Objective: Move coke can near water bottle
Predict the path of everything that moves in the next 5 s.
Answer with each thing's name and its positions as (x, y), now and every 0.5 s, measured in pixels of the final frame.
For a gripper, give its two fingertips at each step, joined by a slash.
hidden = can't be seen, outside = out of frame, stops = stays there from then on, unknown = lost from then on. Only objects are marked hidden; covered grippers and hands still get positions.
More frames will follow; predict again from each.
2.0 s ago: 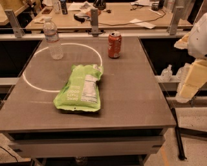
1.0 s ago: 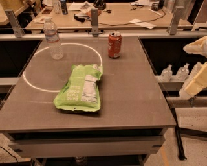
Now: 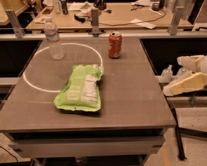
robot gripper: (165, 91)/(179, 60) (161, 90)/(177, 61) (153, 86)/(172, 59) (143, 81)/(163, 55) (134, 76)/(155, 52) (128, 70)/(148, 49) (124, 65)/(144, 45) (120, 63)/(139, 43) (116, 59)/(134, 40) (114, 58)/(129, 40) (110, 57)/(124, 41)

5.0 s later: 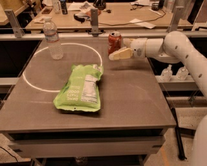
red coke can: (115, 45) (114, 45) (113, 46) (110, 44) (107, 42) (99, 41) (89, 41) (82, 43) (75, 45) (72, 46) (70, 47)
robot gripper: (110, 57)/(124, 41) (108, 55)/(120, 41) (106, 49)/(114, 40) (104, 47)/(111, 38) (101, 44)/(109, 36) (93, 44)/(100, 36) (83, 45)/(91, 36) (76, 46)/(84, 37) (69, 48)/(76, 39) (66, 49)/(74, 40) (64, 50)/(71, 41)

